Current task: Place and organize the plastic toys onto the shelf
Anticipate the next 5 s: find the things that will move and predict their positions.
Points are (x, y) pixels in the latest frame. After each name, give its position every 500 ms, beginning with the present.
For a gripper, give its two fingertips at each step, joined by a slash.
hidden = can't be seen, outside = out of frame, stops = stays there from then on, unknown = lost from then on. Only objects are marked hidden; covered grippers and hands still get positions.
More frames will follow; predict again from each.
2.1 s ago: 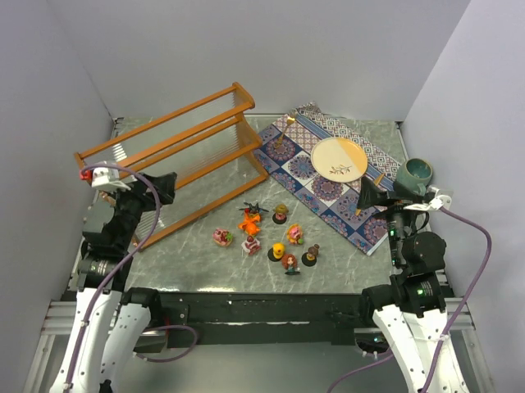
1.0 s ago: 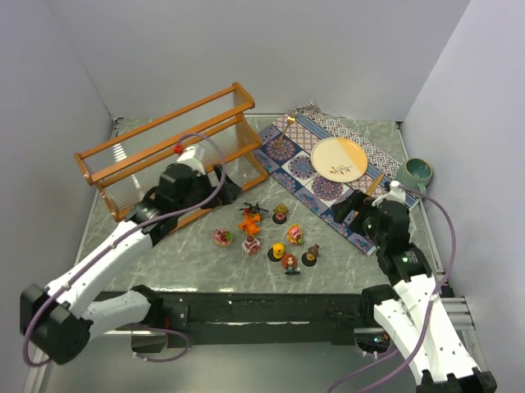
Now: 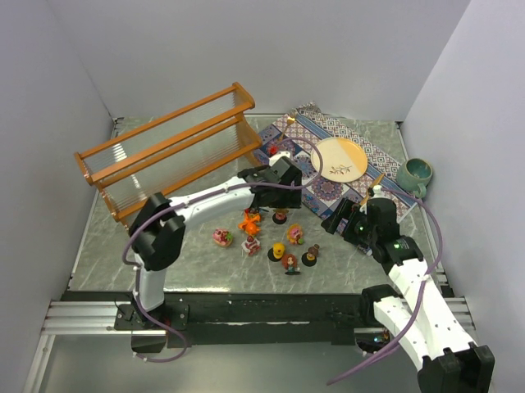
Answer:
robot's left gripper: (273, 203)/(296, 204) (268, 208)/(288, 210) (273, 207)/(290, 209) (272, 207)/(288, 208) (274, 208)/(283, 209) (279, 168)/(290, 169) (240, 106)/(252, 105) (206, 99)/(218, 97) (200, 99)/(211, 96) stops

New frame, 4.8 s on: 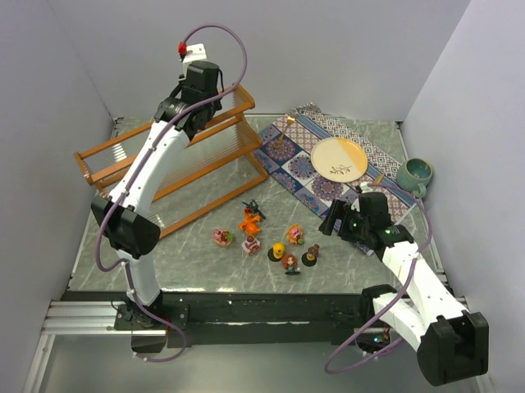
robot's left gripper: (200, 101)/(211, 99) (200, 101)/(211, 98) (200, 101)/(213, 98) (201, 102)/(215, 98) (199, 102)/(222, 97) (201, 111)/(227, 104) (206, 108)/(232, 101) (209, 107)/(234, 99) (208, 109)/(234, 101) (214, 112)/(239, 104) (220, 110)/(245, 102)

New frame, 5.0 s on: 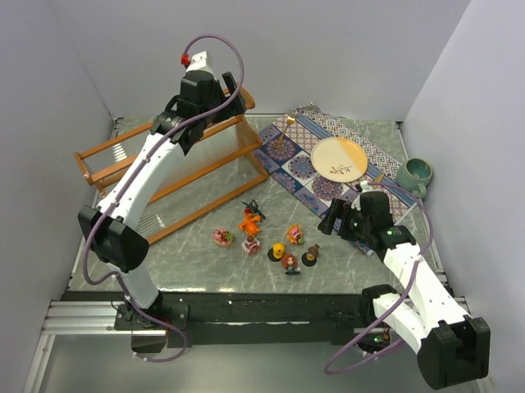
robot's left gripper: (219, 109)/(244, 101) (224, 111)/(248, 103) (225, 108)/(249, 99) (227, 106)/(251, 98) (230, 109)/(257, 102) (233, 160)/(263, 156) (231, 207)/(258, 205) (259, 226)/(285, 231) (271, 242)/(289, 256) (276, 244)/(289, 257) (275, 247)/(285, 257)

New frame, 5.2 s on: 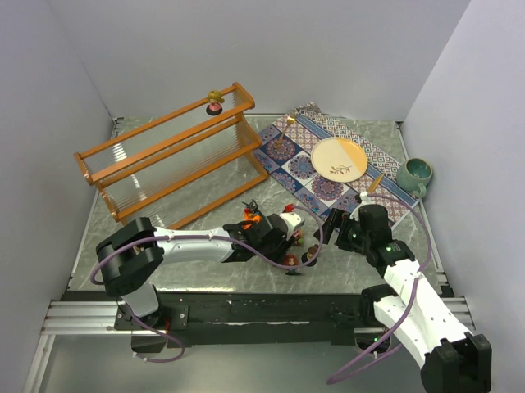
robot's left gripper: (275, 247)/(284, 256) (276, 245)/(286, 255) (277, 245)/(285, 253) (275, 198)/(286, 204) (228, 134)/(242, 134) (179, 120)/(193, 118) (166, 115)/(179, 113) (172, 114)/(185, 112) (174, 114)/(187, 112) stops

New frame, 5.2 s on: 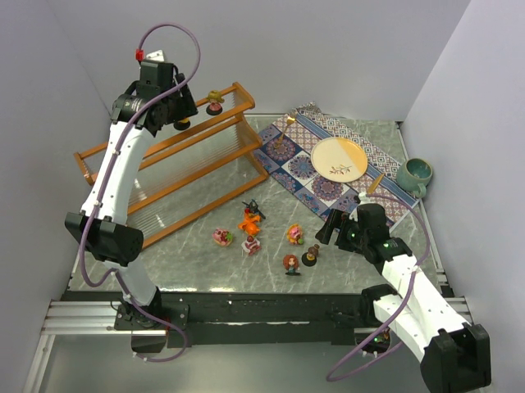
robot's left gripper: (169, 117)/(192, 109) (164, 113)/(194, 104) (237, 149)/(267, 153) (299, 220)/(323, 234) (306, 250)/(323, 260) (307, 248)/(321, 255) (309, 248)/(317, 253) (309, 227)/(318, 231) (280, 175)/(290, 177) (219, 144)/(230, 143) (151, 128)/(162, 125)
robot's right gripper: (317, 236)/(340, 242) (317, 233)/(341, 239) (325, 228)/(348, 237) (349, 213)/(374, 227) (358, 212)/(384, 227) (355, 213)/(381, 227) (354, 213)/(380, 227) (353, 211)/(379, 225) (351, 206)/(376, 220) (339, 206)/(364, 217) (333, 208)/(359, 217)

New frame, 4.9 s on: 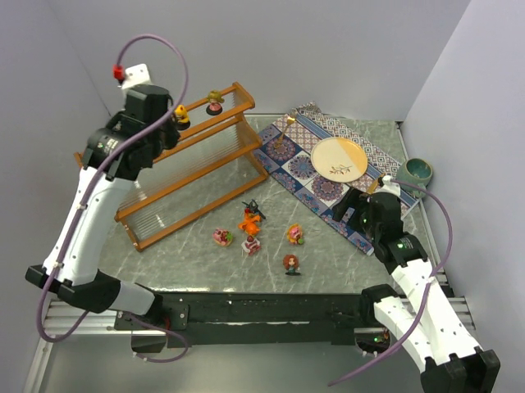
brown-haired doll in yellow dress: hidden (140, 129) (146, 128) (149, 127) (151, 127) stops
robot's left gripper: (159, 130)/(169, 126) (131, 125)/(141, 120) (137, 124)/(147, 120) (142, 124)/(152, 120) (144, 124)/(153, 120) (146, 124)/(155, 120) (143, 127)/(160, 120) (140, 128)/(166, 117) (161, 119)/(192, 111) (255, 192)/(281, 195) (283, 247)/(306, 251)
robot's right gripper: (334, 208)/(359, 217) (332, 209)/(358, 218) (332, 210)/(357, 219) (332, 211)/(357, 219) (332, 211)/(357, 219) (332, 211)/(357, 219) (332, 210)/(357, 219) (332, 210)/(357, 219) (332, 210)/(357, 219) (333, 216)/(357, 226) (335, 224)/(359, 236)

